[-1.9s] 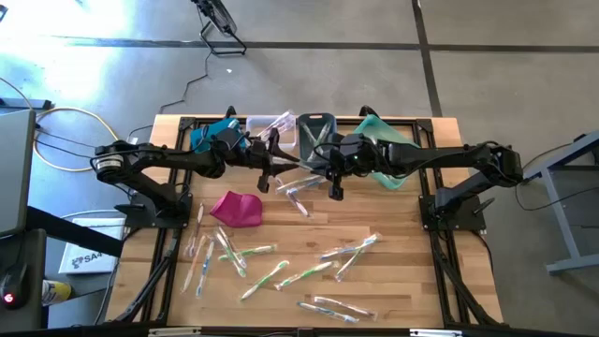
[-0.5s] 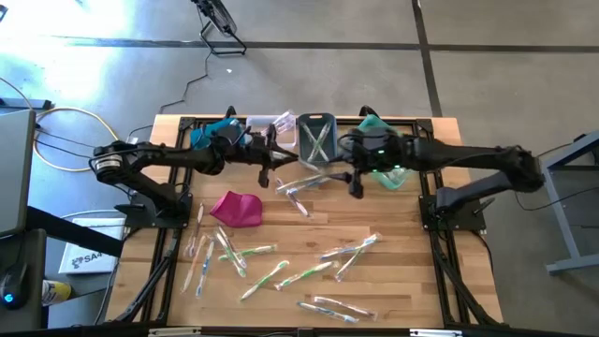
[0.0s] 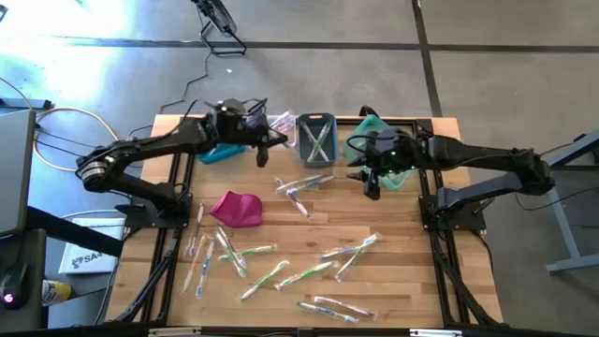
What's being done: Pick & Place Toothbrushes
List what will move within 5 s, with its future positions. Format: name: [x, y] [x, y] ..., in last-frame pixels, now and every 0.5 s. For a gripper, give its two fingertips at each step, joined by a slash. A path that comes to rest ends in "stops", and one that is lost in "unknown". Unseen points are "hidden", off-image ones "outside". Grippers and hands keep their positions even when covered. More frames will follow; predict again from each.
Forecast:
wrapped blue toothbrush: [293, 147] [252, 128] [230, 127] [224, 133] stops
robot's left gripper: [287, 139]/[287, 139] [256, 119]/[257, 120] [230, 119]/[231, 119] [215, 120]/[215, 121] [214, 122]/[215, 122] [216, 126]/[216, 126] [209, 130]/[210, 131] [208, 129]/[210, 130] [206, 129]/[213, 131] [223, 124]/[229, 127] [245, 125]/[246, 125]
robot's right gripper: [347, 176]/[348, 167] [339, 183]/[340, 177] [338, 186]/[339, 180] stops

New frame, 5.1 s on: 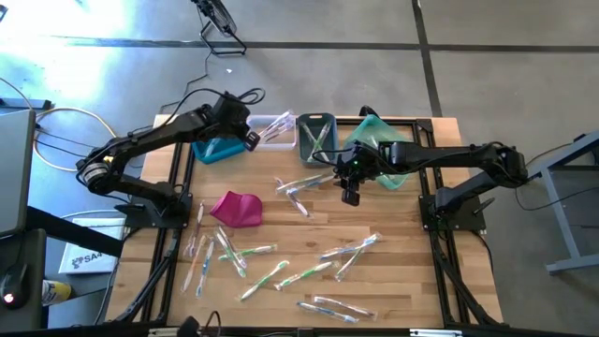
robot's left gripper: [249, 128]/[249, 128] [263, 131]/[263, 132] [266, 142]/[266, 142] [253, 162]/[253, 163] [252, 170]/[252, 171] stops
robot's right gripper: [335, 184]/[335, 178] [328, 181]/[329, 175] [329, 177]/[331, 172] [323, 179]/[323, 173] [337, 178]/[337, 171] [337, 179]/[338, 173] [334, 174]/[335, 168] [312, 184]/[314, 178] [301, 195]/[303, 190] [309, 199]/[312, 194] [318, 206]/[320, 201]

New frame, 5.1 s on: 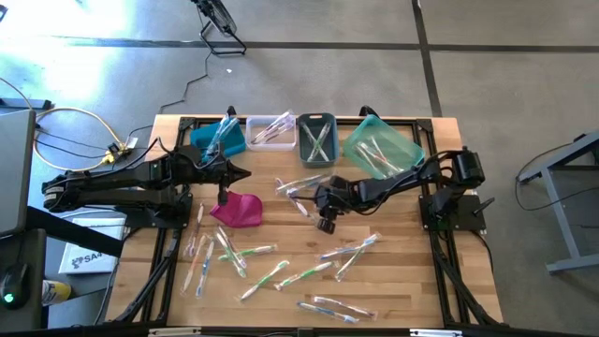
wrapped blue toothbrush: [348, 250] [348, 250] [348, 250] [348, 250] [348, 250] [348, 250] [348, 250] [348, 249] [345, 243] [344, 242] [337, 217]
robot's right gripper: [318, 210]/[319, 205] [326, 220]/[327, 214] [340, 238]/[340, 232] [351, 246]/[352, 239] [350, 250]/[353, 239] [351, 252]/[354, 241] [352, 251]/[354, 240] [352, 250]/[354, 240] [352, 246]/[353, 243] [352, 245]/[353, 244] [345, 225]/[345, 225]

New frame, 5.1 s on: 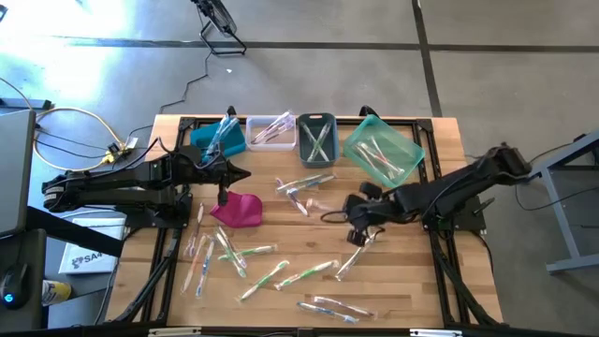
wrapped blue toothbrush: [336, 211] [343, 181] [344, 161] [336, 157] [326, 160] [318, 163] [312, 166] stops
robot's left gripper: [251, 173]/[251, 174] [250, 174]/[250, 175] [251, 170]/[251, 170] [256, 164]/[256, 165] [271, 159]/[272, 160] [275, 154]/[276, 163] [284, 159]/[284, 168] [296, 161]/[295, 170] [298, 159]/[298, 168] [298, 162]/[297, 171] [305, 163]/[304, 172]
robot's right gripper: [346, 217]/[346, 216] [358, 185]/[359, 184] [357, 165]/[358, 164] [351, 157]/[352, 156] [333, 162]/[334, 161] [319, 168]/[320, 167] [315, 171]/[315, 170] stops

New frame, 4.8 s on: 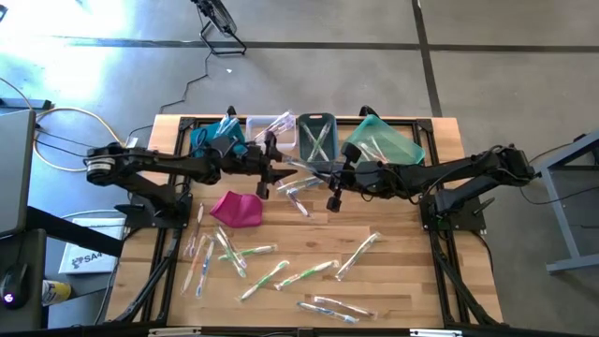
wrapped blue toothbrush: [310, 167] [310, 167] [310, 167] [310, 167] [310, 167] [310, 168] [310, 165] [297, 144] [272, 135] [244, 129] [226, 129]
robot's left gripper: [299, 161]/[298, 171] [306, 164]/[304, 174] [306, 163]/[304, 173] [305, 165]/[305, 168] [305, 166]/[305, 168] [306, 166]/[306, 167] [305, 162]/[305, 164] [291, 135]/[291, 136] [272, 125]/[272, 126] [238, 122]/[239, 123] [222, 123]/[222, 124]
robot's right gripper: [314, 173]/[315, 172] [315, 172]/[315, 171] [315, 172]/[315, 171] [315, 173]/[315, 172] [315, 173]/[315, 172] [314, 176]/[316, 170] [317, 182]/[323, 164] [335, 179]/[345, 163] stops

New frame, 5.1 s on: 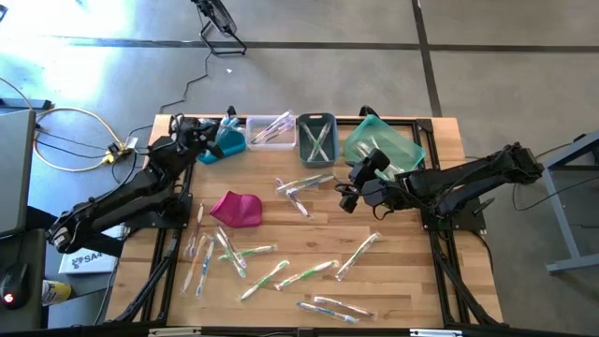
robot's left gripper: [218, 122]/[219, 122] [208, 128]/[209, 128] [211, 131]/[212, 131] [211, 132]/[215, 133] [208, 131]/[215, 133] [204, 120]/[217, 124] [212, 120]/[224, 124] [230, 132]/[234, 135] [233, 136]/[236, 139] [238, 143]/[241, 147] [246, 156]/[248, 161]
robot's right gripper: [335, 179]/[346, 164] [335, 179]/[346, 164] [335, 179]/[346, 164] [335, 179]/[346, 164] [335, 179]/[346, 164] [334, 178]/[345, 163] [334, 178]/[345, 163] [334, 178]/[345, 163] [334, 178]/[345, 163] [333, 183]/[339, 171] [337, 200]/[339, 193]

